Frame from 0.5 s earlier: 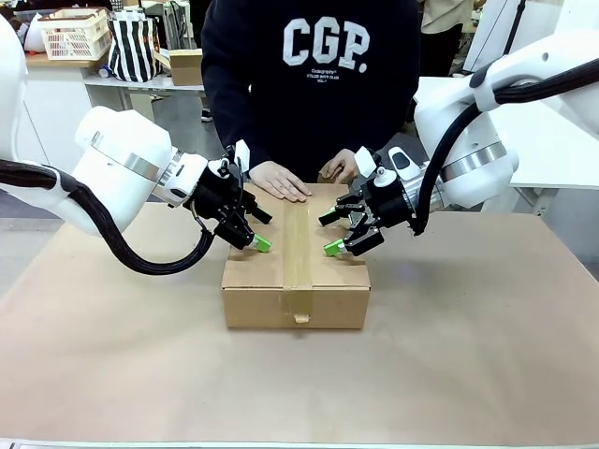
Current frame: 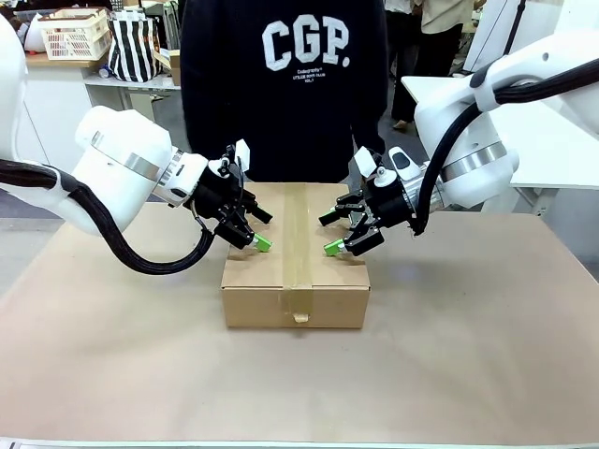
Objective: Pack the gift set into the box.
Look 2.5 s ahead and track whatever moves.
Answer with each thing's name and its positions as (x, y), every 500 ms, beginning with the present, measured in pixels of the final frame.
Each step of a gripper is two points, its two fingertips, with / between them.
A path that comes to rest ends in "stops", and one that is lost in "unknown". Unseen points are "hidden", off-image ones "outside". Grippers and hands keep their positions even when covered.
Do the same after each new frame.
robot's left gripper: (269, 248)/(272, 221) (269, 246)/(272, 218) (269, 245)/(272, 218) (250, 199)/(262, 193) (167, 192)/(182, 220) (158, 211)/(174, 239)
robot's right gripper: (320, 224)/(325, 251) (320, 223)/(325, 250) (320, 224)/(326, 251) (360, 220)/(365, 231) (475, 218)/(480, 194) (489, 230)/(499, 205)

